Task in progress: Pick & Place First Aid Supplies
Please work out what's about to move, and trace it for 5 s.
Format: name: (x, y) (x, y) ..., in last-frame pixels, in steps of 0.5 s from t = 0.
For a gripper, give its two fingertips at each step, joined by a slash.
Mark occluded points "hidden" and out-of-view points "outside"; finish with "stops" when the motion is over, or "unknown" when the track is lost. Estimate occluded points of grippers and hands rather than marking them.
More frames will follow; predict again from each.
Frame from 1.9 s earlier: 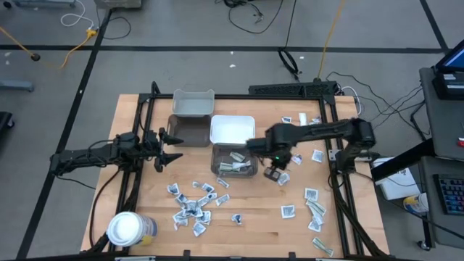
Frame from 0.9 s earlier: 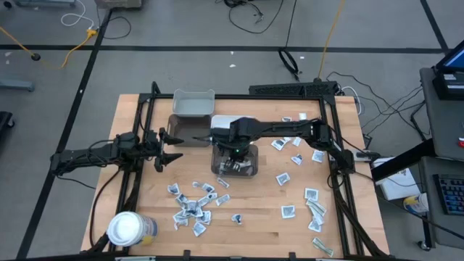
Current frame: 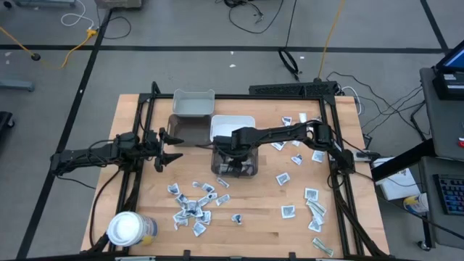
robot's right gripper: (233, 165)/(236, 157) (232, 161)/(237, 150) (242, 166)/(248, 156) (279, 189)/(285, 178) (317, 200)/(322, 189) (325, 209)/(330, 197) (319, 212)/(323, 200) (318, 210)/(320, 204) (320, 206)/(320, 206) (328, 199)/(328, 199) (311, 191)/(311, 191)

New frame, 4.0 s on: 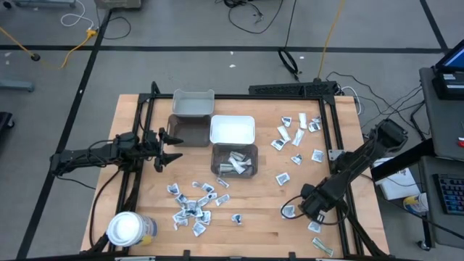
long green-printed sachet: (316, 207) hidden hidden hidden hidden hidden (227, 164) stops
robot's right gripper: (320, 206)/(320, 206) (328, 199)/(328, 199) (311, 191)/(311, 191) (272, 173)/(272, 173) (242, 155)/(242, 155) (234, 157)/(234, 157) (234, 160)/(234, 159) (232, 164)/(236, 155) (233, 162)/(238, 152) (252, 165)/(261, 160) (277, 185)/(287, 180)

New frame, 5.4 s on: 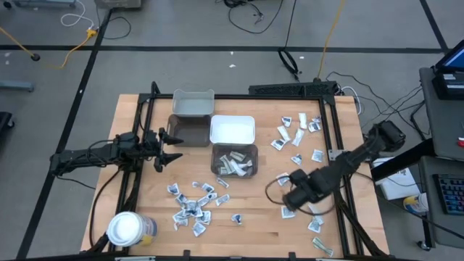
long white sachet: (316, 214) hidden (316, 214) (316, 214) (316, 214) hidden hidden hidden hidden (237, 162) (237, 164)
robot's right gripper: (296, 200)/(306, 194) (311, 212)/(320, 205) (307, 214)/(316, 208) (309, 212)/(313, 209) (312, 210)/(312, 210) (312, 205)/(312, 205) (297, 196)/(297, 196) (265, 176)/(265, 176) (243, 158)/(243, 158) (236, 160)/(236, 160) (236, 162)/(237, 160)

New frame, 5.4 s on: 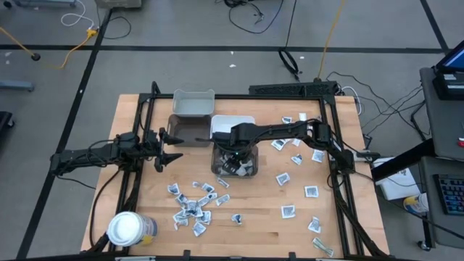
long green-printed sachet: (323, 246) (323, 246) (323, 246) (323, 246) hidden hidden hidden hidden hidden hidden (286, 191)
robot's right gripper: (233, 165)/(239, 157) (239, 170)/(248, 163) (269, 204)/(277, 195) (305, 236)/(312, 224) (319, 254)/(325, 241) (318, 252)/(325, 242) (317, 252)/(320, 246) (317, 250)/(317, 249) (319, 242)/(319, 242) (304, 226)/(304, 226) (277, 191)/(277, 191)

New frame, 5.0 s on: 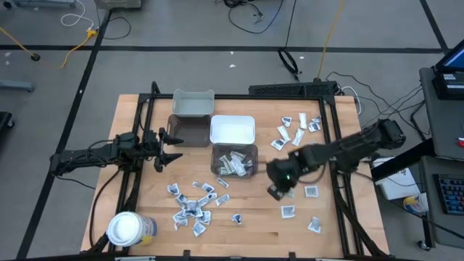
long green-printed sachet: (286, 191) (276, 170) (266, 159) (255, 160) (244, 162) stops
robot's right gripper: (277, 191)/(277, 191) (269, 160)/(269, 160) (256, 152)/(256, 152) (238, 150)/(238, 150) (239, 154)/(239, 154) (233, 159)/(236, 156) (232, 161)/(239, 154) (236, 156)/(244, 151) (246, 142)/(254, 137) (266, 128)/(274, 124) (278, 119)/(287, 116)

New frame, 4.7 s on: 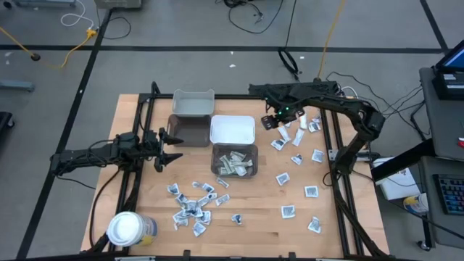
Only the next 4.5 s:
long white sachet: (284, 133) (284, 133) (284, 133) (284, 134) (284, 133) (282, 131) (279, 128) (265, 143) (250, 158) (248, 163)
robot's right gripper: (273, 124)/(281, 120) (279, 119)/(288, 117) (280, 129)/(288, 126) (280, 132)/(286, 130) (286, 127)/(286, 127) (297, 120)/(297, 120) (277, 126)/(277, 126) (248, 143)/(248, 143) (244, 159)/(244, 159) (243, 162)/(243, 162)

